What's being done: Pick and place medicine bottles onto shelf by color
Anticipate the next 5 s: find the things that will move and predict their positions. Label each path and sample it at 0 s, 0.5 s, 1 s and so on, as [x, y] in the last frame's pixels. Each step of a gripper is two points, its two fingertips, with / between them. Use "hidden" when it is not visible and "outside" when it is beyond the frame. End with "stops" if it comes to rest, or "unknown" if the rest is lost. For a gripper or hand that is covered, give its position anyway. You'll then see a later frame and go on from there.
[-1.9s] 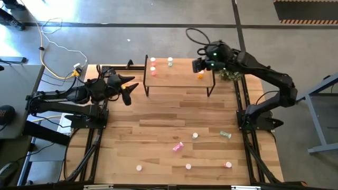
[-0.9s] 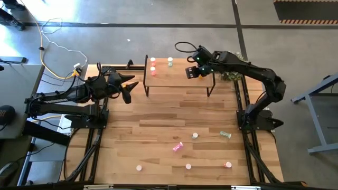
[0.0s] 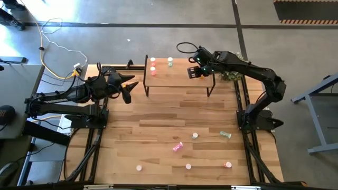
robot's left gripper: [135, 77]/[139, 82] [135, 77]/[139, 83] [135, 78]/[138, 83] [138, 83]/[141, 89] [140, 94]/[141, 100] [138, 113]/[138, 118] [135, 135]/[134, 141] [135, 158]/[133, 165] [136, 163]/[134, 170] [137, 160]/[136, 167] [137, 163]/[136, 170]
robot's right gripper: [196, 73]/[200, 72] [197, 73]/[202, 72] [197, 73]/[201, 72] [189, 67]/[193, 66] [188, 85]/[192, 83] [196, 92]/[200, 89] [203, 87]/[206, 84] [203, 86]/[207, 83] stops

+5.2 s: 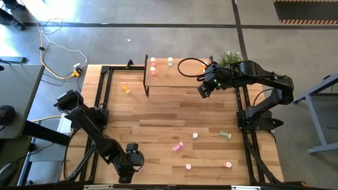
pink pill bottle with white cap: [139, 168] [139, 168] [139, 168] [140, 167] [142, 165] [152, 150] [161, 128] [165, 118] [169, 109] [171, 106] [171, 106]
robot's left gripper: [139, 164]/[137, 171] [139, 164]/[138, 171] [142, 163]/[141, 170] [141, 164]/[140, 169] [143, 164]/[143, 168] [154, 149]/[154, 153] [162, 126]/[162, 130] [165, 108]/[165, 112] [169, 105]/[168, 110] [171, 103]/[171, 108] [171, 103]/[171, 108]
robot's right gripper: [203, 84]/[207, 81] [202, 84]/[207, 81] [202, 84]/[207, 81] [202, 84]/[207, 81] [202, 87]/[206, 84] [195, 93]/[200, 86] [188, 101]/[190, 94] [178, 106]/[179, 98] [172, 108]/[173, 101] [172, 111]/[172, 105] [172, 110]/[173, 107]

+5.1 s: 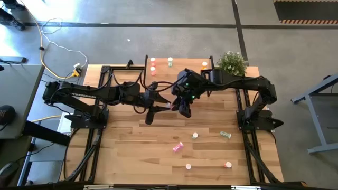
pink pill bottle with white cap: [171, 106] [171, 105] [174, 91] [178, 75] [190, 59] [203, 61] [203, 69] [203, 77] [221, 75] [212, 84] [201, 83]
robot's left gripper: [171, 103]/[171, 108] [171, 100]/[171, 109] [168, 89]/[168, 100] [157, 76]/[159, 87] [152, 74]/[154, 85] stops
robot's right gripper: [172, 110]/[173, 107] [173, 109]/[173, 106] [173, 107]/[174, 104] [172, 90]/[173, 86] [189, 57]/[193, 55] [201, 61]/[206, 60] [197, 67]/[201, 67] [201, 75]/[205, 75] [218, 73]/[221, 72] [208, 82]/[211, 81] [199, 84]/[202, 83]

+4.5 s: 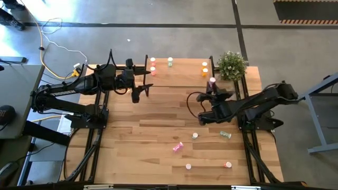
pink pill bottle with white cap: [212, 84] [201, 83] [189, 80] [186, 75] [185, 74] [186, 76] [186, 78] [189, 80] stops
robot's right gripper: [208, 82]/[211, 81] [199, 84]/[202, 83] [186, 79]/[189, 79] [184, 75]/[186, 74] [183, 74]/[186, 74] [182, 74]/[187, 73] [182, 73]/[189, 71] [183, 68]/[190, 65] [190, 73]/[197, 70] [194, 87]/[201, 85] [187, 89]/[193, 88]

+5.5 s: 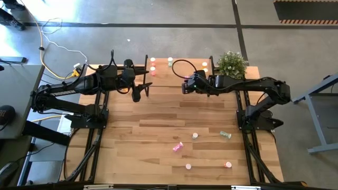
pink pill bottle with white cap: [188, 79] [188, 79] [188, 79] [188, 78] [189, 77] [190, 75] [191, 74] [185, 83] [182, 94] [179, 103] [176, 106]
robot's left gripper: [149, 72]/[152, 83] [149, 72]/[153, 82] [149, 72]/[152, 82] [149, 72]/[152, 82] [149, 72]/[152, 82] [150, 73]/[153, 83] [157, 81]/[159, 91] [164, 85]/[166, 93] [170, 94]/[171, 98] [174, 101]/[174, 104] [174, 109]/[172, 111]
robot's right gripper: [187, 86]/[193, 85] [186, 85]/[192, 84] [186, 85]/[190, 84] [186, 85]/[190, 85] [187, 79]/[190, 77] [193, 76]/[195, 73] [197, 75]/[197, 71] [191, 81]/[189, 77] [187, 94]/[184, 91] [183, 101]/[180, 98] [179, 105]/[176, 102]

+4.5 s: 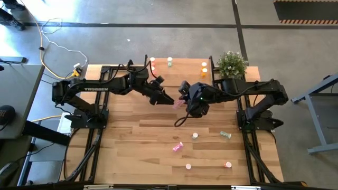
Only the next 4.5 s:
pink pill bottle with white cap: [179, 103] [176, 106] [175, 106] [173, 107] [171, 108] [171, 107] [172, 105] [176, 96] [177, 80] [177, 75]
robot's left gripper: [174, 102]/[174, 104] [174, 109]/[173, 111] [175, 111]/[173, 112] [175, 109]/[174, 109] [174, 109]/[173, 109] [174, 109]/[174, 109] [174, 109]/[173, 109] [180, 96]/[180, 98] [180, 77]/[181, 79] [179, 72]/[180, 75]
robot's right gripper: [183, 102]/[180, 99] [179, 106]/[176, 102] [176, 106]/[174, 103] [176, 107]/[173, 103] [176, 106]/[173, 103] [176, 104]/[174, 100] [178, 103]/[175, 96] [185, 88]/[186, 80] [191, 63]/[197, 57] [185, 67]/[187, 61]

